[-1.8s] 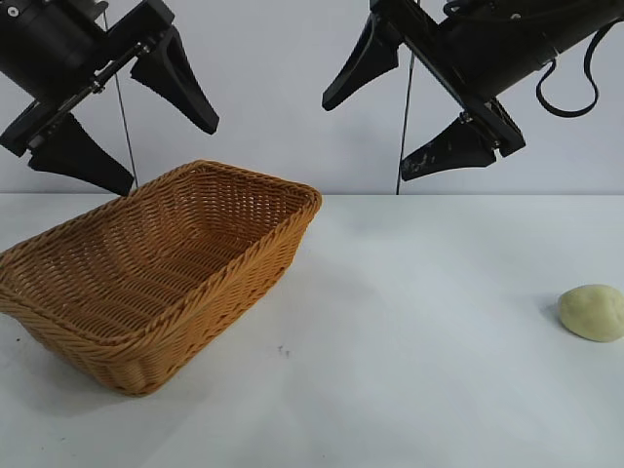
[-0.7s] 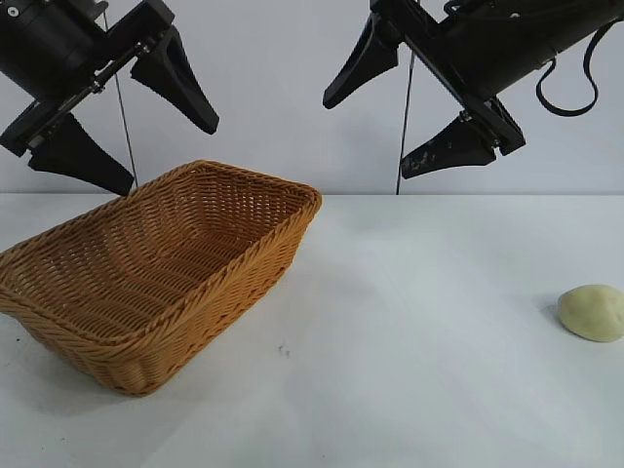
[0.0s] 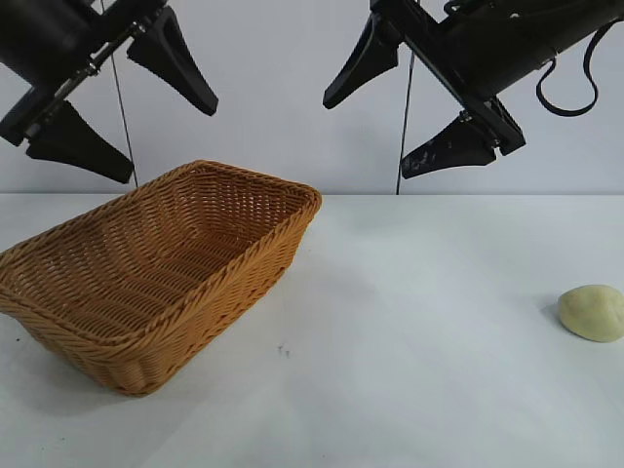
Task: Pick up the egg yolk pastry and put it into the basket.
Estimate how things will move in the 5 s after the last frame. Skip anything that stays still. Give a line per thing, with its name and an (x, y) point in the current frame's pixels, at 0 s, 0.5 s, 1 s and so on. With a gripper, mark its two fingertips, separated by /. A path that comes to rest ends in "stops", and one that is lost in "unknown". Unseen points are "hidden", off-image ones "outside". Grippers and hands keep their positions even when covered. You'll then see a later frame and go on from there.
brown wicker basket: (158, 273) (158, 273) (158, 273) (158, 273) (158, 273) (158, 273) (177, 259) (198, 243) (217, 238) (232, 244) (249, 253)
left gripper: (129, 179)/(213, 113) (19, 158)/(133, 94) (7, 196)/(95, 157) (0, 260)/(72, 230) (0, 287)/(79, 236) (0, 374)/(103, 294) (26, 348)/(99, 289) (55, 305)/(92, 273) (72, 278)/(93, 265) (77, 268)/(104, 264) (94, 267)/(123, 266)

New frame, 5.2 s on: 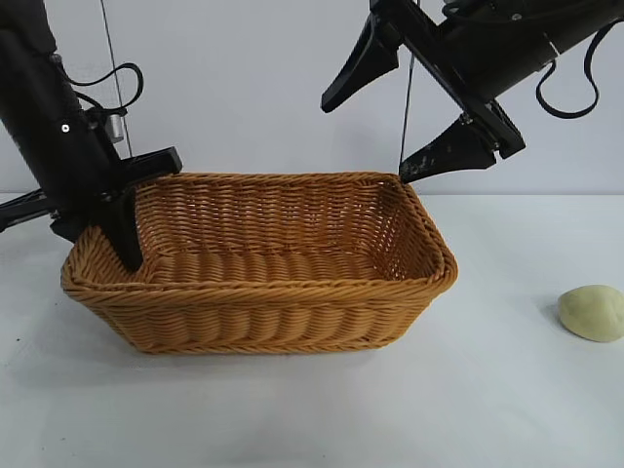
brown wicker basket: (259, 261) (261, 273) stops
left gripper: (105, 271)/(135, 270) (117, 280)/(142, 282) (105, 279)/(156, 278) (86, 274)/(184, 252) (50, 183)/(136, 169) (0, 171)/(59, 161) outside outside outside outside outside
right gripper: (325, 109)/(402, 179) (325, 109)/(402, 179) (325, 109)/(402, 179) (325, 109)/(402, 179) (325, 109)/(402, 179) (325, 109)/(402, 179) (325, 109)/(402, 179) (325, 109)/(402, 179) (364, 131)/(448, 182) (418, 162)/(513, 185) (516, 182)/(593, 190)

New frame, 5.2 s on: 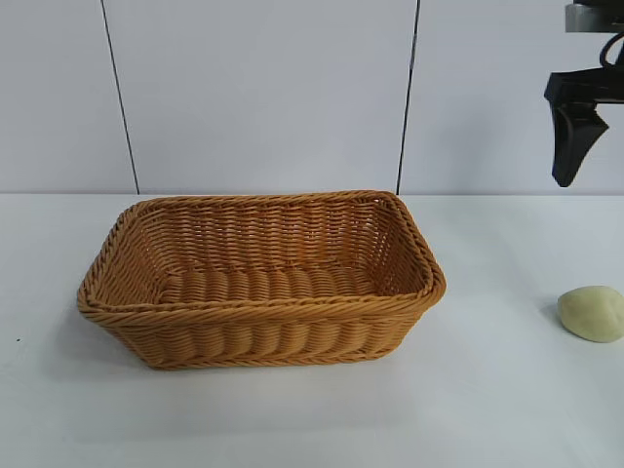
pale yellow egg yolk pastry: (593, 313) (593, 313) (593, 313) (598, 307) (612, 256) (605, 165) (548, 112) (427, 174) (306, 248) (283, 285) (283, 291)
right gripper: (563, 185)/(622, 193) (575, 264)/(622, 272) (549, 310)/(622, 318) (571, 311)/(622, 310) (606, 263)/(622, 254) (600, 174)/(612, 165) (531, 121)/(562, 113) (413, 183)/(440, 175) (295, 257)/(319, 248) (244, 279)/(322, 266) (277, 238)/(371, 215)

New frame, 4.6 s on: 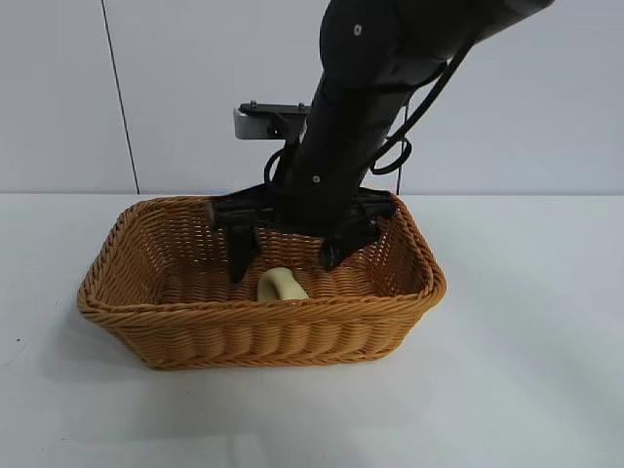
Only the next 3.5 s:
right gripper: (236, 282)/(328, 267) (288, 228)/(383, 204) (378, 198)/(470, 184) (468, 169)/(558, 164) (536, 146)/(622, 148) outside outside outside

